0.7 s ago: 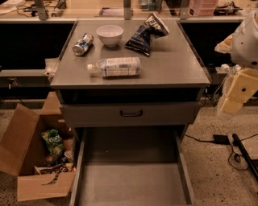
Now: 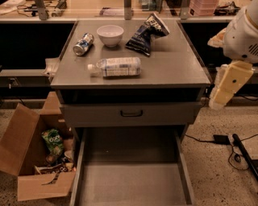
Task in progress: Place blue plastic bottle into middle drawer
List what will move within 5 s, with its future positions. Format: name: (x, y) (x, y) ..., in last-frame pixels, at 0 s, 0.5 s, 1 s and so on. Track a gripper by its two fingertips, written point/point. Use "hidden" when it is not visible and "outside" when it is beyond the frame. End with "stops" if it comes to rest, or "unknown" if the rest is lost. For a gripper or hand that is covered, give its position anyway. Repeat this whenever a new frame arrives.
clear plastic water bottle: (117, 67) (117, 67) (117, 67) (117, 67) (114, 68) (111, 70) (121, 77) (134, 90) (140, 101) (145, 112) (151, 134)
robot gripper: (215, 107)/(214, 95) (184, 92)/(184, 81) (159, 83)/(160, 72) (137, 78)/(139, 68) (123, 76)/(125, 65) (117, 75)/(119, 65) (127, 83)/(128, 72) (140, 96)/(141, 84) (146, 107)/(146, 94) (150, 120)/(150, 107) (156, 142)/(155, 130)

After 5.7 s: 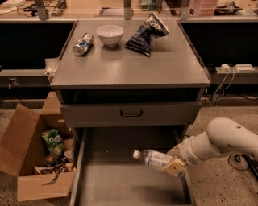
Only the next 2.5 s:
clear plastic water bottle: (160, 163) (159, 169) (158, 175) (157, 179) stops
robot gripper: (165, 171)/(163, 160) (163, 177)/(161, 166) (161, 182)/(160, 172) (160, 186)/(159, 176) stops

